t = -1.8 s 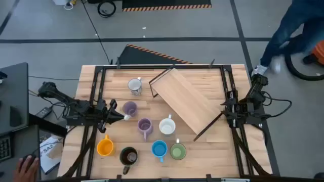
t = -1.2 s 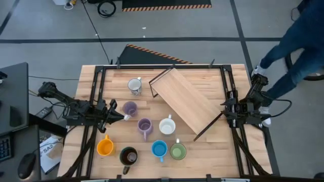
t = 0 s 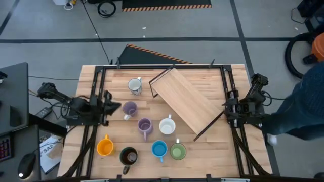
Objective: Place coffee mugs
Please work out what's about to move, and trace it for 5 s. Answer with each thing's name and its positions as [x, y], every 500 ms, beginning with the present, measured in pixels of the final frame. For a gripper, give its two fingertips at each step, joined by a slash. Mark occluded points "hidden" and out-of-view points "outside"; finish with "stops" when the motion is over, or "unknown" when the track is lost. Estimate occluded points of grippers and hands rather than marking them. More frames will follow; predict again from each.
robot's left gripper: [121, 103]/[121, 104] [111, 88]/[111, 89] [109, 81]/[108, 81] [108, 77]/[108, 77] [107, 69]/[108, 69] [124, 70]/[124, 71] [141, 73]/[141, 74] [149, 71]/[149, 72] [148, 61]/[148, 62] [149, 62]/[149, 62] [148, 66]/[147, 67]
robot's right gripper: [223, 112]/[222, 105] [269, 107]/[267, 100] [235, 67]/[234, 65] [238, 57]/[238, 56] [232, 59]/[231, 57] [228, 71]/[227, 67] [232, 74]/[232, 70] [227, 87]/[228, 83] [224, 95]/[225, 89] [194, 119]/[194, 110] [184, 104]/[184, 95]

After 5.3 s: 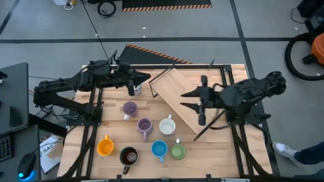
grey-green mug with white interior: [167, 126] [167, 126] [167, 126] [167, 126] [167, 126] [167, 126] hidden hidden hidden [161, 98] hidden
robot's left gripper: [151, 75]/[151, 76] [149, 77]/[149, 78] [144, 80]/[147, 83] [146, 76]/[148, 78] [144, 68]/[144, 70] [133, 63]/[133, 66] [131, 63]/[131, 67] [131, 63]/[131, 67] [131, 63]/[131, 66] [133, 60]/[134, 64] [135, 62]/[137, 66]
robot's right gripper: [180, 102]/[181, 96] [167, 112]/[167, 106] [164, 128]/[162, 120] [173, 137]/[170, 130] [171, 139]/[168, 133] [168, 138]/[166, 133] [167, 135]/[166, 134] [167, 134]/[167, 133] [164, 128]/[163, 126] [163, 108]/[163, 107] [174, 87]/[174, 86]

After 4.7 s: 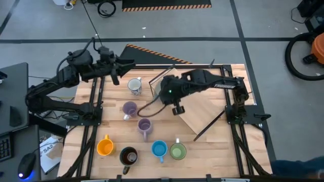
grey-green mug with white interior: [163, 89] hidden hidden [175, 69] [176, 70] stops
robot's left gripper: [135, 61]/[136, 65] [135, 61]/[137, 65] [134, 57]/[137, 61] [136, 55]/[139, 59] [137, 55]/[139, 59] [137, 55]/[139, 59] [138, 58]/[140, 61] [143, 69]/[146, 72] [140, 77]/[143, 80] [135, 86]/[138, 89] [132, 103]/[135, 107]
robot's right gripper: [166, 99]/[165, 97] [174, 83]/[175, 82] [176, 75]/[177, 74] [175, 75]/[175, 74] [174, 77]/[175, 76] [174, 78]/[175, 75] [174, 80]/[175, 75] [174, 78]/[175, 73] [177, 72]/[178, 66] [189, 57]/[191, 51] [196, 60]/[198, 53]

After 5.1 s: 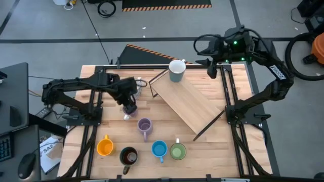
purple mug with white handle: [130, 110] [130, 110] hidden hidden hidden hidden [138, 104] hidden hidden hidden hidden
robot's left gripper: [130, 106]/[133, 110] [125, 109]/[128, 114] [129, 111]/[129, 117] [132, 111]/[132, 117] [131, 113]/[131, 118] [131, 119]/[131, 119] [134, 113]/[134, 113] [151, 100]/[151, 100] [160, 90]/[160, 90] [162, 89]/[162, 90] [161, 87]/[160, 88]
robot's right gripper: [195, 62]/[197, 56] [193, 63]/[194, 56] [192, 67]/[193, 60] [191, 68]/[192, 61] [190, 70]/[191, 63] [190, 70]/[191, 63] [191, 69]/[193, 61] [195, 68]/[196, 60] stops

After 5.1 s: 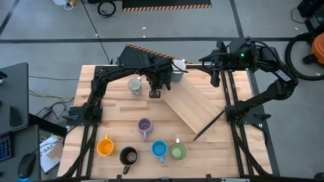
robot's left gripper: [160, 87]/[160, 88] [161, 86]/[160, 89] [160, 84]/[160, 88] [163, 82]/[162, 86] [164, 83]/[164, 88] [160, 76]/[161, 82] [152, 72]/[153, 77] [148, 72]/[149, 77] [137, 84]/[138, 88] [132, 88]/[132, 92] [134, 90]/[133, 94]

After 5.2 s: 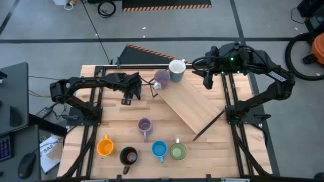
white mug with blue pattern: hidden hidden hidden hidden hidden [184, 83] [184, 86] [185, 89] [186, 92] [187, 91] [188, 90]
robot's left gripper: [134, 91]/[133, 95] [133, 92]/[133, 93] [133, 88]/[133, 89] [141, 61]/[142, 61] [165, 71]/[165, 72] [179, 90]/[179, 91] [180, 101]/[180, 102] [180, 100]/[180, 101] [181, 99]/[180, 100] [181, 99]/[180, 100] [184, 95]/[182, 99]
robot's right gripper: [192, 72]/[194, 66] [192, 72]/[193, 66] [192, 72]/[193, 65] [192, 71]/[194, 65] [204, 63]/[207, 57] [208, 68]/[210, 62] [197, 80]/[199, 74] [190, 85]/[193, 79] [186, 85]/[189, 80] [187, 83]/[188, 82] [190, 80]/[190, 79]

